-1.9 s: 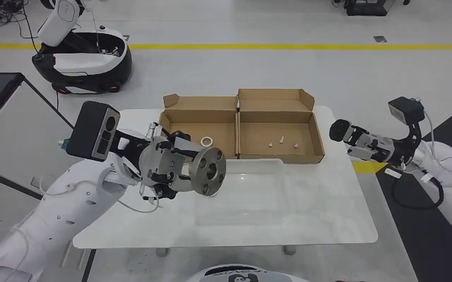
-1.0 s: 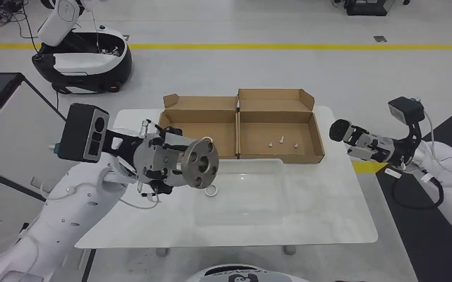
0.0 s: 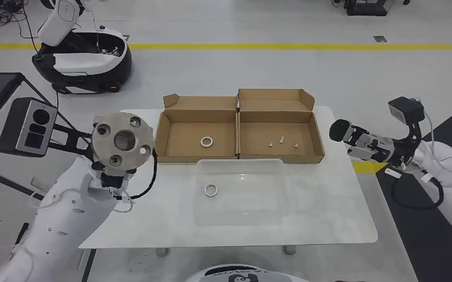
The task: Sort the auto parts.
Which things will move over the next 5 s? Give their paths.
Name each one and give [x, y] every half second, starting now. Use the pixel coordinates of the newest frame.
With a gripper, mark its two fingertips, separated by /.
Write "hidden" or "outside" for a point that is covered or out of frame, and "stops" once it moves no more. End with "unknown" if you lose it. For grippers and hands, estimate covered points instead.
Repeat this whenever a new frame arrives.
metal flange hub: [124, 142] [160, 147] [134, 149] [182, 141] [219, 119] [233, 111] [212, 126] [197, 137] [189, 144] [186, 147] [186, 147]
robot's left gripper: [126, 128]/[122, 150] [161, 134]/[158, 154] [137, 135]/[132, 157] [183, 131]/[182, 148] [235, 100]/[237, 111] [230, 110]/[231, 118] [212, 125]/[212, 132] [196, 132]/[195, 137] [186, 141]/[185, 147] [188, 127]/[184, 152] [204, 108]/[198, 143]

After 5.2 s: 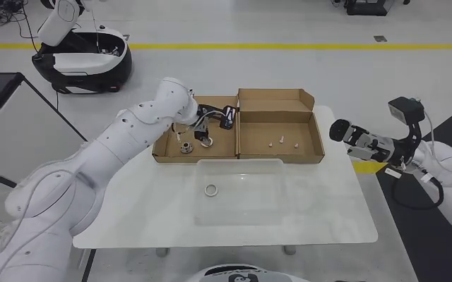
robot's left gripper: [215, 110]/[207, 147] [229, 134]/[216, 176] [236, 157]/[223, 201] [230, 163]/[222, 207] [230, 172]/[225, 198] [225, 178]/[222, 196] [225, 176]/[221, 198] [224, 169]/[218, 210] [220, 179]/[218, 201] [215, 176]/[215, 196] [214, 177]/[214, 192]

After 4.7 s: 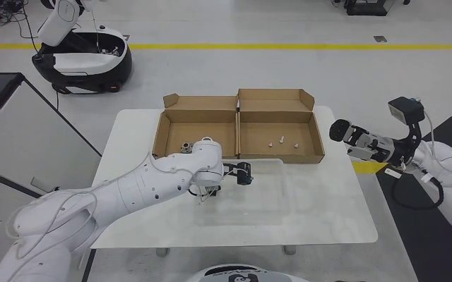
silver metal ring: [211, 190] [215, 191] [218, 192] [219, 192] [219, 192] [220, 192] [220, 192] [220, 192] [221, 190] [220, 187] [210, 176]
robot's left gripper: [215, 176]/[214, 194] [214, 176]/[214, 192] [223, 182]/[222, 198] [220, 180]/[219, 195] [219, 181]/[219, 195] [219, 180]/[219, 193] [219, 182]/[219, 195] [218, 181]/[218, 194] [219, 184]/[219, 185] [222, 182]/[222, 182] [232, 157]/[232, 157]

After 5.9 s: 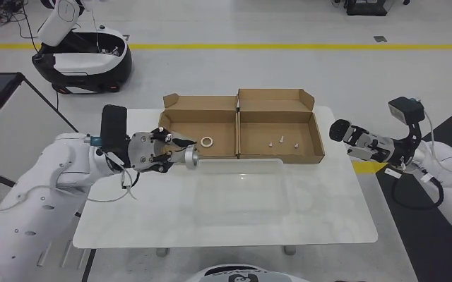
silver metal ring: [191, 157] [172, 165] [160, 174] [154, 172] [128, 164] [112, 158] [97, 152] [120, 154] [144, 149] [187, 133] [218, 118]
robot's left gripper: [196, 145]/[196, 146] [167, 154]/[167, 156] [166, 157]/[166, 158] [166, 157]/[166, 158] [119, 143]/[118, 145] [148, 149]/[148, 151] [124, 136]/[123, 138] [137, 135]/[137, 136] [144, 136]/[144, 138] [207, 123]/[207, 124] [222, 108]/[222, 108]

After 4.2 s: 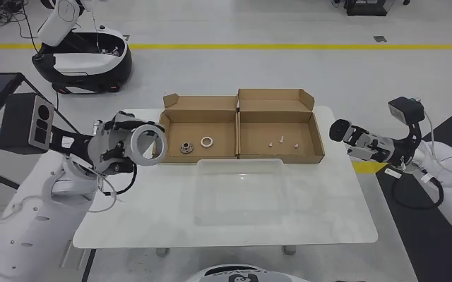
silver metal ring: [148, 145] [214, 125] [216, 117] [198, 125] [191, 129] [184, 133] [182, 135] stops
robot's left gripper: [153, 125]/[153, 127] [217, 115]/[217, 116] [215, 113]/[215, 114] [197, 118]/[197, 118] [185, 124]/[185, 125] [182, 128]/[182, 128] [181, 119]/[181, 138] [182, 100]/[184, 133] [207, 87]/[212, 123] [215, 84]/[219, 128] [189, 97]/[200, 155]

